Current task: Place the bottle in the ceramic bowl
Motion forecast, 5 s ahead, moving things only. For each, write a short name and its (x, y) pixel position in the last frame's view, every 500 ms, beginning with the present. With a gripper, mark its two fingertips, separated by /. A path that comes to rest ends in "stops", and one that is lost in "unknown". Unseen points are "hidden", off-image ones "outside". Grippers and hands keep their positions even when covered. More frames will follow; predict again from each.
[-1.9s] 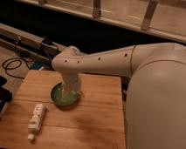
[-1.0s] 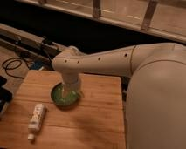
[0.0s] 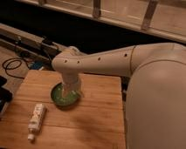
robot's right gripper: (66, 98)/(84, 96) (66, 98)/(84, 96) (66, 98)/(84, 96) (65, 97)/(84, 95) (65, 97)/(84, 95) (65, 97)/(83, 95) (64, 92)/(82, 90) (44, 87)/(61, 82) (29, 92)/(49, 85) (31, 95)/(50, 88) (31, 103)/(51, 96)

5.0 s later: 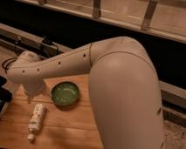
white plastic bottle: (37, 121) (37, 121) (37, 121) (37, 121) (37, 121) (37, 121) (36, 121) (35, 117) (33, 106) (39, 93) (44, 89)
robot's right gripper: (31, 103)/(51, 96) (22, 117)/(44, 109) (23, 117)/(44, 108) (21, 121)/(42, 113) (21, 124)/(41, 115) (23, 124)/(42, 116) (27, 122)/(43, 115) (32, 118)/(35, 117) (32, 103)/(34, 102) (40, 87)/(41, 86) (40, 87)/(41, 86)

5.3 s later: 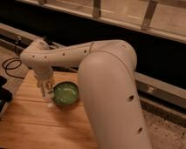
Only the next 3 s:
white plastic bottle: (48, 88) (66, 90) (70, 90) (66, 88) (63, 87) (62, 86) (64, 87)
robot's right gripper: (47, 85)/(48, 85) (71, 86)/(72, 86) (73, 87)/(75, 87) (61, 83)/(62, 83) (58, 83)/(66, 82) (52, 84)/(71, 81) (52, 84)/(71, 81)

